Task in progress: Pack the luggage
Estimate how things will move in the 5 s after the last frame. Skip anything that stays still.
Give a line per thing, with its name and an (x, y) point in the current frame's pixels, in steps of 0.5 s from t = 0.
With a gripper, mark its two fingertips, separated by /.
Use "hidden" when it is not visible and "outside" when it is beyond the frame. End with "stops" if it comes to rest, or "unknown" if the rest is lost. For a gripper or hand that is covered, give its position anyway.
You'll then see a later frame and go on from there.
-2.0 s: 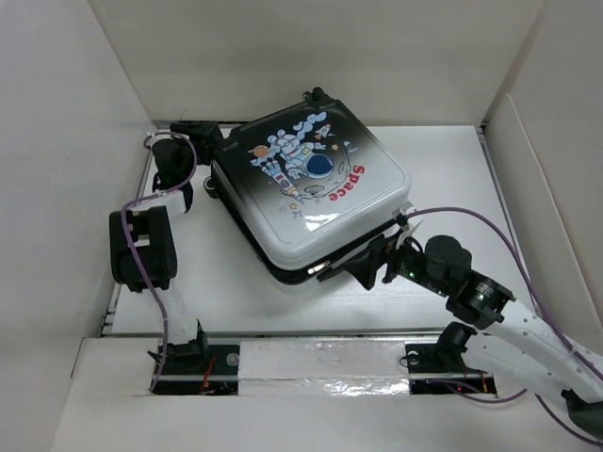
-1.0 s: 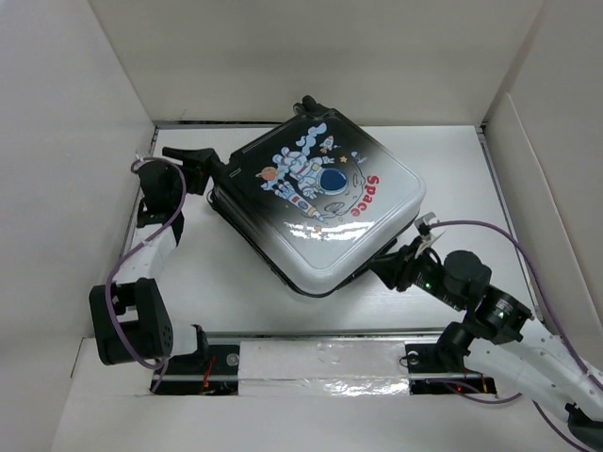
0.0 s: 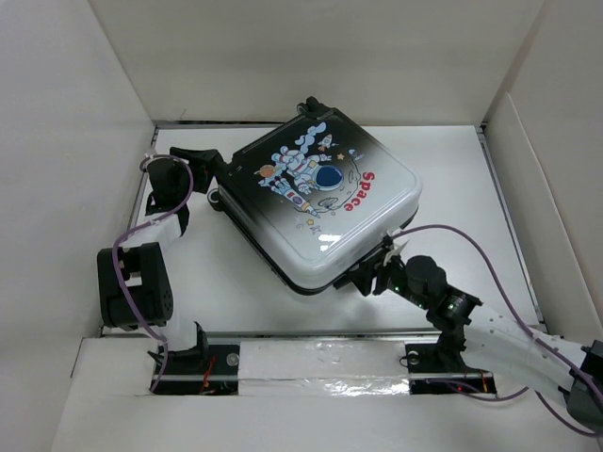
black and white astronaut suitcase: (314, 198) (313, 198) (312, 197) (312, 197) (311, 196) (313, 194) (314, 192) (315, 192) (325, 188) (334, 183) (335, 185)
robot's left gripper: (211, 169)/(214, 152) (205, 180)/(210, 154) (189, 197)/(191, 189) (240, 241)/(241, 239) (254, 256)/(256, 255) (282, 274)/(284, 274) (287, 275)/(289, 275) (290, 276)/(293, 277) (316, 277)/(319, 277) (314, 268)/(338, 273) (219, 203)/(239, 185)
robot's right gripper: (347, 272)/(359, 264) (340, 274)/(349, 266) (339, 272)/(345, 266) (336, 270)/(343, 265) (349, 274)/(349, 273) (343, 280)/(354, 273) (345, 267)/(352, 262) (350, 267)/(350, 267) (335, 295)/(335, 295) (334, 279)/(334, 279) (321, 285)/(321, 285)

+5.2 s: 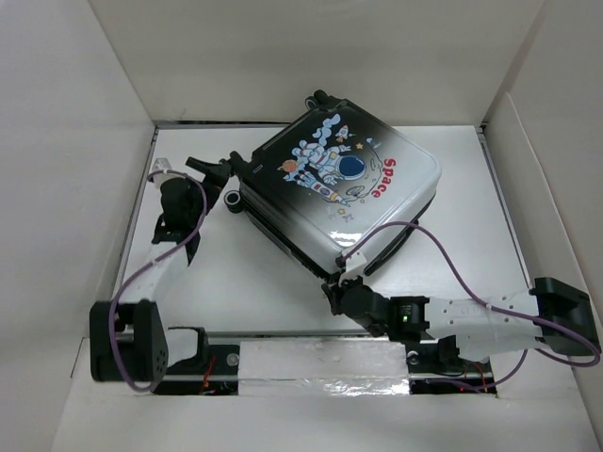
black and white astronaut suitcase: (335, 186) (335, 186) (335, 186) (339, 182) (367, 184) (373, 190) (372, 197) (374, 201) stops
robot's left gripper: (214, 189)/(229, 165) (229, 169)/(242, 145) (238, 163)/(245, 146) (237, 180)/(246, 166) (276, 210)/(288, 201) (285, 222)/(299, 217) (248, 198)/(267, 182) (259, 153)/(277, 137) (264, 155)/(280, 140) (274, 152)/(283, 138) (272, 153)/(277, 143)
robot's right gripper: (320, 286)/(320, 286) (319, 287)/(319, 287) (319, 286)/(319, 286) (351, 267)/(351, 267) (350, 265)/(350, 265) (304, 274)/(304, 274) (311, 286)/(311, 286) (320, 295)/(320, 295) (320, 295)/(320, 295) (320, 295)/(320, 295) (332, 295)/(332, 295)

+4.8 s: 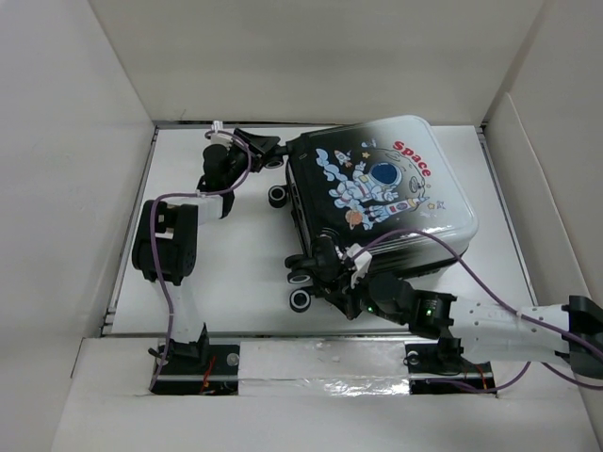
black and white astronaut suitcase: (377, 202) (355, 198) (316, 186) (323, 184) (328, 188) (336, 196) (332, 191) (330, 184) (339, 173) (344, 167) (348, 160)
robot's left gripper: (274, 149)/(279, 139) (237, 175)/(241, 165) (210, 202)/(213, 192) (220, 201)/(224, 190) (219, 201)/(225, 191) (228, 192)/(234, 182) (240, 225)/(254, 215) (281, 241)/(285, 241) (364, 243)/(370, 247) (394, 240)/(401, 245) (398, 226)/(405, 229)
robot's right gripper: (324, 297)/(324, 297) (345, 294)/(345, 294) (351, 272)/(351, 272) (351, 266)/(351, 266) (354, 276)/(354, 276) (353, 289)/(353, 289) (338, 288)/(338, 288) (356, 265)/(356, 265) (398, 239)/(398, 239) (399, 239)/(399, 239) (393, 233)/(393, 233)

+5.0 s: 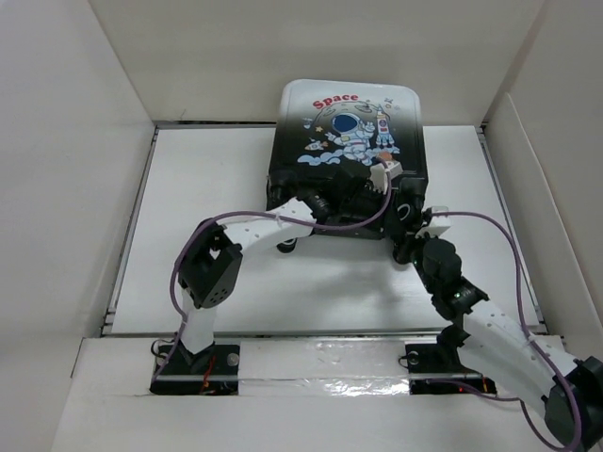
black and white astronaut suitcase: (348, 160) (344, 161) (342, 162) (342, 164) (342, 164) (348, 160) (372, 166) (369, 171) (360, 177) stops
robot's left gripper: (398, 226)/(405, 229) (372, 206)/(391, 214) (251, 195)/(282, 189) (253, 207)/(280, 204) (257, 203)/(277, 202) (264, 200)/(283, 199) (323, 218)/(339, 217) (309, 215)/(318, 210) (316, 231)/(324, 226) (319, 236)/(324, 231) (317, 237)/(322, 231)
robot's right gripper: (393, 233)/(393, 233) (376, 234)/(376, 234) (371, 237)/(371, 237) (369, 240)/(369, 240) (369, 241)/(369, 241) (368, 238)/(368, 238) (321, 238)/(321, 238) (292, 238)/(292, 238) (279, 260)/(290, 252) (307, 270)/(327, 257) (296, 248)/(322, 233)

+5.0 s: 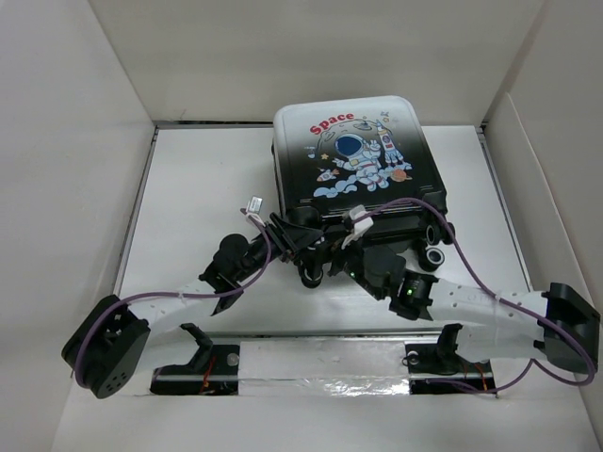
black and white astronaut suitcase: (359, 178) (357, 178) (355, 179) (355, 179) (355, 179) (355, 179) (355, 179) (352, 178) (347, 177) (343, 176) (342, 176)
robot's left gripper: (318, 237)/(322, 231) (314, 235)/(318, 229) (303, 236)/(312, 229) (265, 242)/(273, 239) (279, 259)/(292, 258) (287, 245)/(298, 245) (290, 245)/(294, 245) (268, 238)/(272, 237) (263, 215)/(267, 215) (216, 209)/(239, 193) (192, 202)/(218, 197)
robot's right gripper: (298, 248)/(324, 234) (290, 246)/(312, 234) (289, 244)/(306, 233) (289, 244)/(306, 233) (290, 244)/(306, 233) (289, 244)/(305, 233) (289, 243)/(305, 232) (299, 249)/(313, 237) (305, 249)/(316, 239) (293, 249)/(306, 235) (412, 201)/(443, 193)

